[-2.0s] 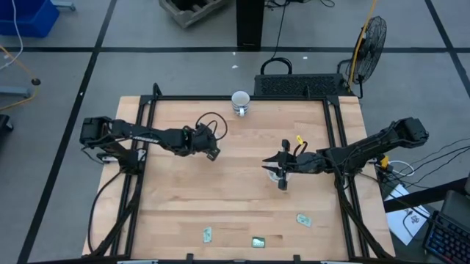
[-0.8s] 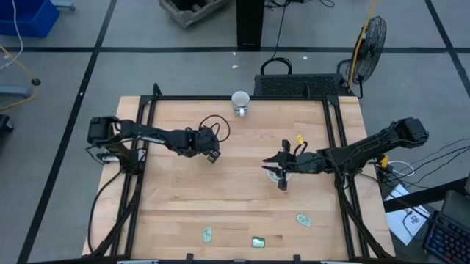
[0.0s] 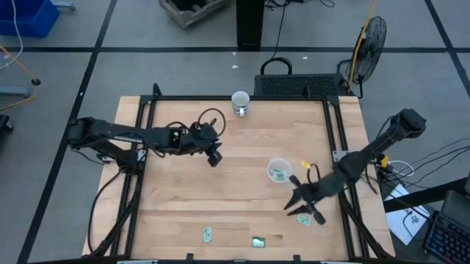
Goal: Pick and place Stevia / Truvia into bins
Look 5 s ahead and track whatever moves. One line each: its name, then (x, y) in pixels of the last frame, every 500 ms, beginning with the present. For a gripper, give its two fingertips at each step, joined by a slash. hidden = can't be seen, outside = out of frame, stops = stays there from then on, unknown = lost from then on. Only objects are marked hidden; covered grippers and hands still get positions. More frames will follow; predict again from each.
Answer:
green sweetener packet: (304, 220) (304, 220) (304, 220) (304, 220) (300, 222) (288, 201) (276, 171) (280, 173) (281, 173) hidden hidden
robot's left gripper: (219, 139)/(222, 143) (221, 144)/(224, 148) (222, 144)/(225, 148) (222, 144)/(224, 148) (222, 144)/(224, 148) (222, 142)/(224, 146) (222, 142)/(225, 146) (222, 142)/(225, 146) (222, 142)/(225, 146) (224, 163)/(225, 167) (213, 218)/(213, 222)
robot's right gripper: (288, 215)/(285, 210) (303, 217)/(303, 213) (301, 218)/(301, 214) (300, 220)/(300, 216) (297, 220)/(297, 220) (281, 183)/(281, 183) (273, 162)/(273, 162) (278, 166)/(278, 166) (277, 167)/(279, 164) (263, 177)/(264, 173) (264, 185)/(263, 180)

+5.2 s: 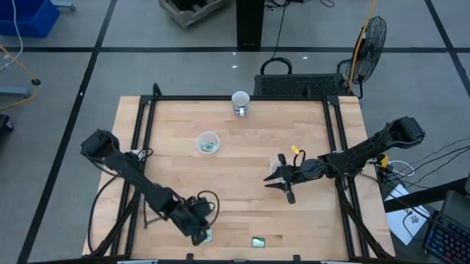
green sweetener packet: (207, 235) (207, 235) (207, 235) (207, 235) (206, 237) (216, 175) hidden hidden hidden hidden hidden
robot's left gripper: (209, 224)/(210, 228) (203, 230)/(205, 234) (206, 225)/(208, 230) (203, 227)/(204, 232) (205, 230)/(205, 230) (215, 169)/(215, 169) (209, 138)/(209, 138) (206, 138)/(206, 138) (206, 138)/(208, 141) (218, 135)/(221, 137) (229, 156)/(231, 160)
robot's right gripper: (264, 185)/(263, 180) (264, 185)/(263, 180) (264, 185)/(263, 180) (264, 185)/(263, 180) (264, 185)/(263, 180) (263, 184)/(262, 179) (263, 184)/(262, 179) (263, 184)/(262, 179) (265, 190)/(263, 186) (264, 219)/(259, 211) (266, 248)/(261, 238)

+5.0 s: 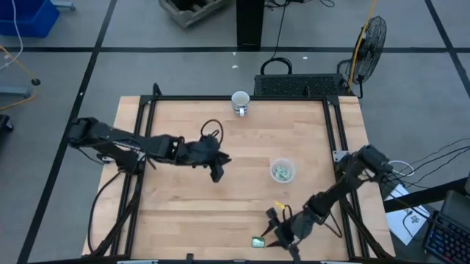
dark-edged green sweetener packet: (258, 242) (258, 241) (257, 241) (260, 229) (265, 209) (280, 172) stops
robot's left gripper: (229, 156)/(231, 160) (230, 168)/(231, 172) (230, 168)/(231, 172) (230, 167)/(231, 172) (229, 168)/(230, 172) (229, 168)/(230, 172) (229, 168)/(230, 172) (210, 172)/(209, 177) (177, 144)/(177, 148) (162, 140)/(162, 144) (173, 152)/(172, 156)
robot's right gripper: (266, 248)/(261, 238) (260, 247)/(256, 238) (260, 242)/(257, 233) (258, 241)/(257, 236) (263, 219)/(262, 217) (285, 178)/(286, 174) (284, 172)/(286, 165) (285, 167)/(286, 158) (309, 147)/(310, 140) (316, 143)/(317, 137) (311, 149)/(311, 143)

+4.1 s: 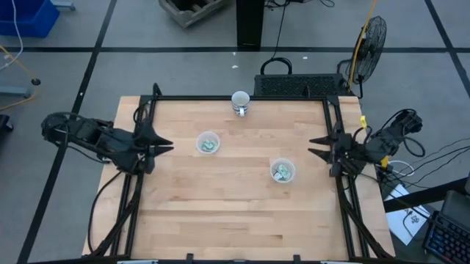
robot's left gripper: (174, 143)/(175, 148) (161, 139)/(162, 143) (176, 157)/(175, 161) (180, 169)/(178, 173) (181, 162)/(180, 166) stops
robot's right gripper: (311, 146)/(312, 139) (315, 145)/(315, 138) (310, 150)/(310, 144) (303, 159)/(303, 152) (302, 167)/(301, 159) (298, 160)/(298, 153) (295, 156)/(296, 149) stops

